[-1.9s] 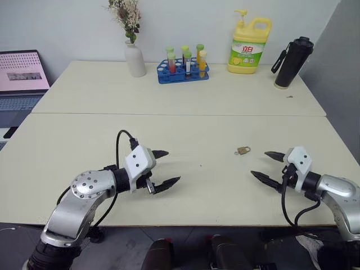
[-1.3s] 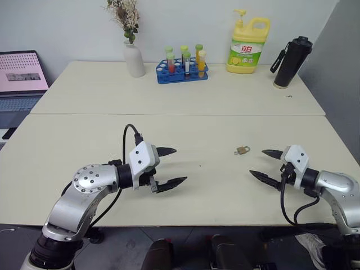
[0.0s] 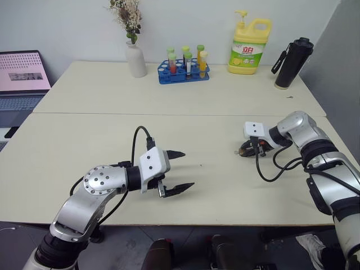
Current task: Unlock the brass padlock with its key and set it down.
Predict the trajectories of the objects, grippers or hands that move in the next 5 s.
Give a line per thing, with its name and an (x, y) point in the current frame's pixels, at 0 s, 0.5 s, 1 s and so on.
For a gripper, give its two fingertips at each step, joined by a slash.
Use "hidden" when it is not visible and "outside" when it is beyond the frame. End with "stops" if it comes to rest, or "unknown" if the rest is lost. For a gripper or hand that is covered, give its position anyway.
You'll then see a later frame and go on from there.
brass padlock: (244, 150) (226, 166) (218, 170) (217, 171) (217, 171) (219, 167) (225, 152) (222, 145) (220, 146) stops
small silver key: (237, 153) (219, 165) (210, 170) (209, 168) (209, 168) (210, 165) (215, 150) (213, 144) (210, 144) stops
left gripper: (186, 154)/(195, 183) (173, 163)/(183, 190) (172, 164)/(179, 193) (177, 161)/(184, 191) (178, 162)/(185, 191) (180, 161)/(187, 190) (184, 153)/(193, 179) (194, 138)/(204, 162) (200, 135)/(209, 157) (205, 132)/(213, 154) (208, 141)/(211, 151)
right gripper: (241, 147)/(240, 155) (221, 162)/(221, 169) (216, 163)/(214, 175) (220, 155)/(215, 178) (217, 161)/(211, 177) (215, 162)/(211, 171) (220, 146)/(218, 154) (217, 140)/(216, 146) (215, 140)/(213, 147) stops

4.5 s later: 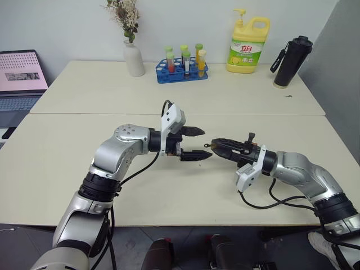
left gripper: (205, 132)/(213, 154) (208, 141)/(211, 151) (209, 144)/(211, 149) (211, 145)/(211, 147) (209, 143)/(210, 149) (208, 141)/(211, 152) (213, 144)/(215, 151) (218, 146)/(219, 150) (217, 146)/(218, 150) (213, 146)/(215, 151) (214, 147)/(215, 152)
right gripper: (213, 141)/(211, 147) (213, 141)/(211, 148) (214, 141)/(212, 148) (214, 141)/(212, 148) (214, 141)/(212, 149) (213, 142)/(212, 150) (213, 142)/(212, 151) (213, 142)/(213, 151) (217, 143)/(216, 155) (231, 148)/(228, 163) (223, 151)/(222, 154)

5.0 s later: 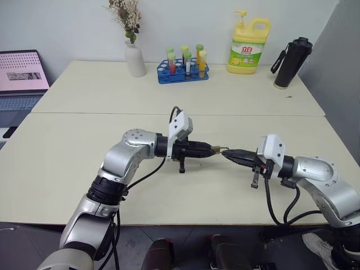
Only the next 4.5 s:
brass padlock: (218, 150) (218, 153) (218, 156) (217, 160) (216, 161) (216, 162) (215, 167) stops
small silver key: (208, 150) (208, 153) (208, 155) (207, 159) (206, 158) (205, 161) (205, 167) (205, 169) stops
left gripper: (214, 147)/(215, 152) (213, 150)/(215, 156) (213, 153)/(215, 159) (212, 155)/(214, 162) (211, 155)/(213, 162) (210, 157)/(213, 164) (210, 165)/(213, 169) (201, 161)/(205, 169) (188, 155)/(195, 169) (174, 158)/(182, 179)
right gripper: (223, 151)/(222, 154) (223, 147)/(222, 149) (222, 150)/(220, 152) (221, 157)/(221, 160) (223, 161)/(224, 164) (227, 162)/(226, 171) (231, 159)/(226, 184) (233, 159)/(227, 186) (236, 160)/(229, 187) (238, 161)/(233, 188)

